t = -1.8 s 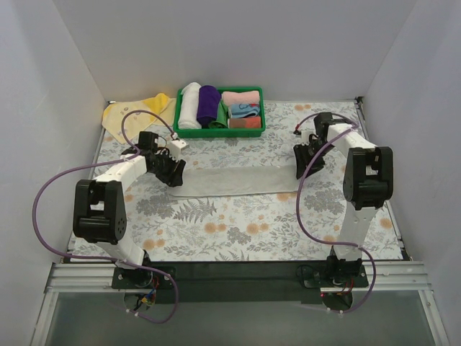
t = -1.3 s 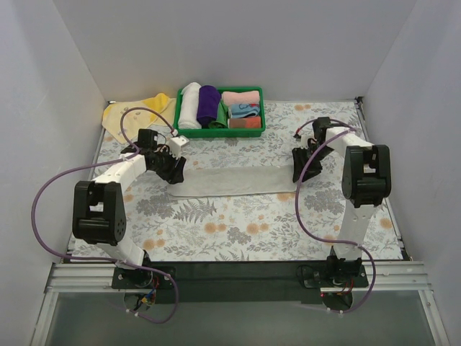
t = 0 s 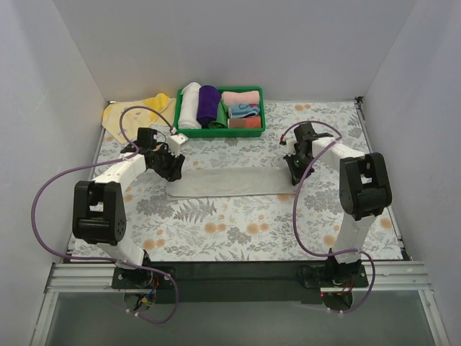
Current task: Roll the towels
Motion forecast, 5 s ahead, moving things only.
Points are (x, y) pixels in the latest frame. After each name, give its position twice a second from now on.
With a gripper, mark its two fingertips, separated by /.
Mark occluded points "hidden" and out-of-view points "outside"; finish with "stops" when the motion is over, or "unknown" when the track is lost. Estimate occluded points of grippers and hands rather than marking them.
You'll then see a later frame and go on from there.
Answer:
light grey towel: (231, 182) (237, 185) (228, 184) (223, 184) (219, 184) (219, 184) (219, 184) (218, 186) (220, 196) (225, 200) (230, 195)
robot's left gripper: (174, 171)/(182, 177) (176, 172)/(183, 178) (176, 173)/(183, 178) (175, 173)/(183, 178) (174, 173)/(182, 178) (174, 176)/(182, 181) (174, 177)/(182, 182) (178, 177)/(184, 182) (180, 184)/(185, 188) (190, 194)/(192, 196) (198, 179)/(200, 181)
robot's right gripper: (295, 184)/(296, 184) (301, 187)/(302, 186) (276, 175)/(277, 175) (246, 176)/(247, 176) (235, 181)/(236, 181) (231, 183)/(232, 183) (226, 182)/(230, 181) (245, 171)/(246, 171) (249, 201)/(251, 202) (259, 182)/(261, 181) (270, 195)/(273, 195)

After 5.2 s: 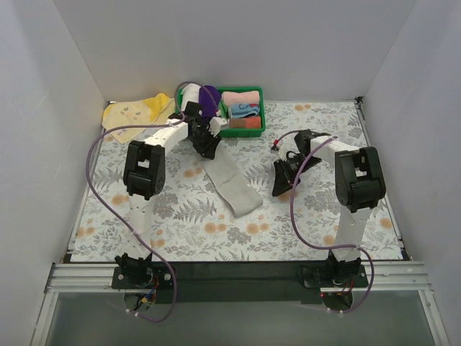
robot's left gripper: (210, 153)/(214, 158) (205, 157)/(210, 163) (207, 169)/(211, 176) (207, 187)/(209, 205) (232, 207)/(228, 225) (233, 218)/(232, 222) (233, 207)/(233, 210) (233, 215)/(232, 217) (230, 203)/(230, 206) stops
robot's right gripper: (273, 195)/(275, 195) (262, 194)/(265, 194) (246, 220)/(247, 220) (234, 174)/(237, 173) (230, 201)/(233, 201) (232, 203)/(234, 203) (234, 207)/(236, 207) (231, 178)/(233, 177) (233, 190)/(236, 190) (240, 189)/(243, 188) (242, 202)/(244, 202)

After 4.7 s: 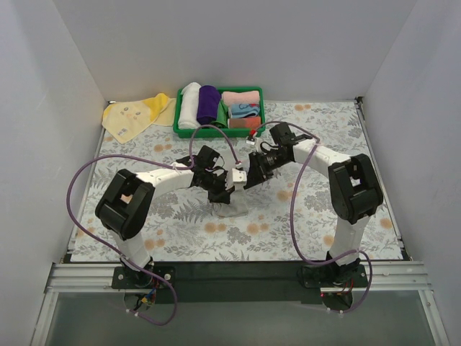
light grey towel: (228, 182) (228, 182) (228, 182) (228, 182) (228, 184) (229, 186) (229, 188) (228, 189) (228, 190) stops
robot's left gripper: (230, 200)/(230, 203) (230, 200)/(230, 203) (218, 193)/(219, 206) (230, 201)/(226, 222) (231, 203)/(228, 215) (230, 212)/(229, 216) (230, 213)/(230, 215) (229, 214)/(228, 215) (227, 215)/(226, 216) (214, 203)/(214, 207) (191, 185)/(194, 196)
robot's right gripper: (243, 188)/(245, 187) (238, 205)/(240, 206) (241, 208)/(244, 209) (241, 208)/(244, 209) (241, 208)/(243, 210) (252, 189)/(255, 190) (269, 176)/(276, 164) (243, 213)/(242, 196) (234, 218)/(232, 211) (230, 217)/(230, 215) (230, 215)/(230, 214)

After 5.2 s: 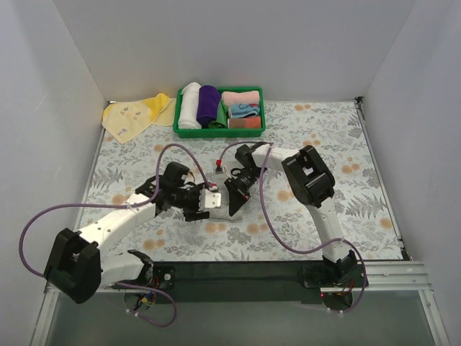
light grey towel: (227, 193) (227, 194) (228, 194) (230, 196) (234, 197) (234, 198) (232, 200) (230, 201) (231, 203) (231, 206) (231, 210)
robot's left gripper: (209, 199)/(208, 216) (226, 205)/(222, 220) (226, 209)/(223, 218) (229, 215)/(227, 220) (231, 215)/(230, 219) (231, 217)/(231, 219) (227, 219)/(227, 220) (225, 218)/(224, 220) (210, 201)/(210, 208) (191, 182)/(194, 197) (217, 213)/(213, 233)
robot's right gripper: (230, 215)/(230, 215) (231, 217)/(231, 217) (232, 218)/(232, 218) (233, 198)/(235, 198) (277, 154)/(282, 150) (252, 206)/(254, 192) (235, 221)/(233, 206) (231, 217)/(231, 215) (231, 217)/(230, 216) (231, 226)/(231, 225) (230, 223)/(231, 223)

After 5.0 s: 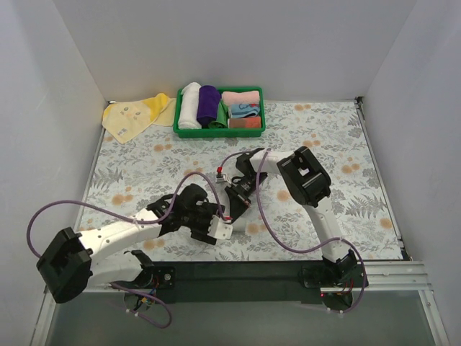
light grey towel: (231, 210) (232, 210) (235, 214) (235, 210) (234, 208) (232, 208) (230, 208) (230, 209) (232, 211) (236, 214) (241, 216)
robot's left gripper: (219, 214)/(214, 234) (225, 218)/(223, 227) (229, 223)/(227, 229) (230, 220)/(229, 224) (229, 218)/(229, 220) (227, 217)/(227, 218) (208, 196)/(209, 201) (182, 179)/(187, 194) (215, 207)/(211, 229) (228, 213)/(226, 219) (232, 219)/(230, 225)
robot's right gripper: (230, 223)/(231, 223) (231, 222)/(231, 222) (238, 178)/(242, 176) (267, 173)/(271, 165) (245, 212)/(246, 197) (236, 217)/(236, 212) (232, 219)/(232, 217) (232, 223)/(232, 222) (232, 220)/(232, 220) (235, 221)/(235, 220) (258, 154)/(262, 146)

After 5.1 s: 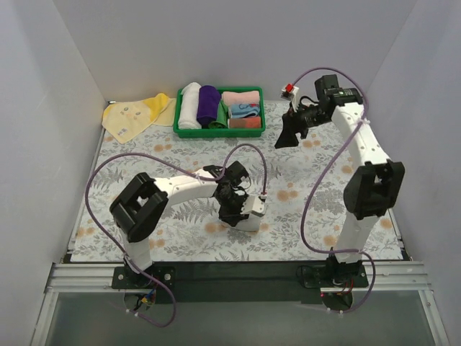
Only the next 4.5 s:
light grey towel: (242, 217) (243, 214) (238, 218) (236, 217) (234, 216) (233, 215) (235, 214) (236, 213) (243, 172) (237, 126)
robot's left gripper: (236, 223)/(234, 228) (236, 223)/(236, 225) (233, 227)/(233, 228) (226, 223)/(227, 224) (190, 181)/(194, 192) (224, 205)/(217, 229) (234, 208)/(226, 224) (232, 212)/(229, 220) (234, 194)/(236, 201) (239, 110)/(245, 114)
robot's right gripper: (274, 146)/(279, 137) (263, 199)/(265, 184) (243, 225)/(241, 209) (236, 224)/(235, 222) (235, 222)/(235, 221) (234, 219)/(234, 218) (234, 218)/(234, 218) (236, 207)/(240, 210) (281, 161)/(289, 158) (284, 170)/(291, 169)

